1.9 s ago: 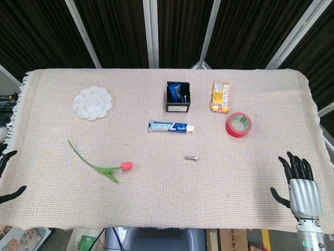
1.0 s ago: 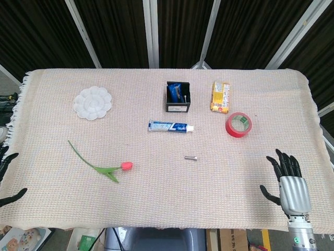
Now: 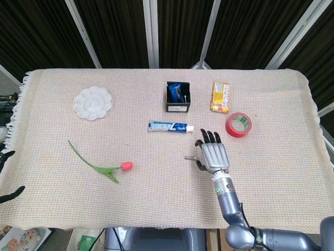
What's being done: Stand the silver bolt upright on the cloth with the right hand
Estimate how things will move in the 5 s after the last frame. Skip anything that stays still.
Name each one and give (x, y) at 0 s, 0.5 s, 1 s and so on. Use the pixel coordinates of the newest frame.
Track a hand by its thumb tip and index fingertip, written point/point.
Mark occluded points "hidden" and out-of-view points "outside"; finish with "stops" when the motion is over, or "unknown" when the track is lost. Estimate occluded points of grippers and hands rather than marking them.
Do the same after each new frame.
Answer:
right robot hand: (197, 161)/(196, 145) (192, 161)/(192, 148) (189, 162)/(189, 152) (188, 162)/(188, 153) (186, 162)/(187, 156) stops

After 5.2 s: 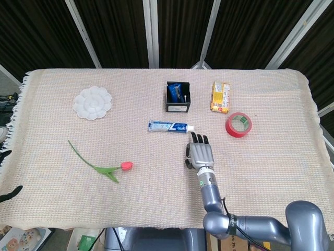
right robot hand: (187, 160)/(187, 156) (188, 158)/(189, 154) (190, 157)/(191, 153) (192, 157)/(193, 153) (194, 158)/(195, 154) (195, 158)/(196, 154) (196, 158)/(197, 153) (200, 158)/(200, 146) (219, 157)/(221, 130) (256, 174)/(260, 144) (271, 186)/(276, 156)

